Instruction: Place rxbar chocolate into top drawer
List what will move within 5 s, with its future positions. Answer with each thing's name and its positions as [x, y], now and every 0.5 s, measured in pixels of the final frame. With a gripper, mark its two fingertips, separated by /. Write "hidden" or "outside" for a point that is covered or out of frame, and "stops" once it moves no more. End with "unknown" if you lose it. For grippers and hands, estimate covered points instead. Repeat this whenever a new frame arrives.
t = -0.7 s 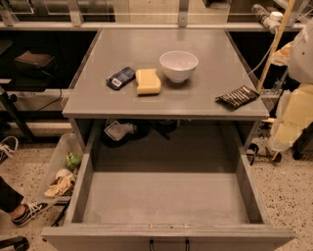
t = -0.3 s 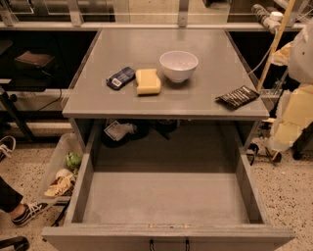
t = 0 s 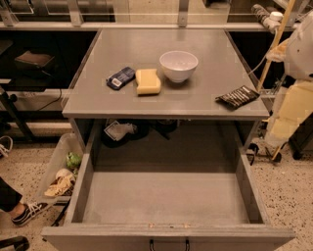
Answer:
black chocolate rxbar: [238, 97] [238, 97] [238, 97] [238, 97] [238, 97] [238, 97] [238, 97] [238, 97] [237, 99] [233, 96] [220, 84]
robot gripper: [272, 142]/[268, 56] [250, 130]/[249, 58] [242, 127]/[243, 64] [240, 127]/[243, 70] [237, 120]/[239, 71] [237, 117]/[239, 73] [235, 115]/[235, 81] [235, 114]/[233, 84] [234, 110]/[233, 89] [228, 103]/[228, 90] [212, 91]/[212, 80]

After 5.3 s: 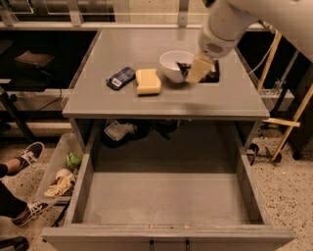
black chocolate rxbar: [200, 72] [209, 72] [214, 78] [219, 96] [225, 114] [225, 136] [216, 166] [210, 187] [208, 194] [208, 193] [207, 191]
robot gripper: [190, 81]/[191, 69] [199, 82]/[200, 70] [203, 89]/[204, 76] [210, 106]/[210, 93] [216, 124]/[217, 109] [217, 145]/[218, 130] [208, 174]/[210, 158] [201, 195]/[205, 178] [200, 200]/[204, 184] [200, 202]/[205, 182] [200, 205]/[210, 174]

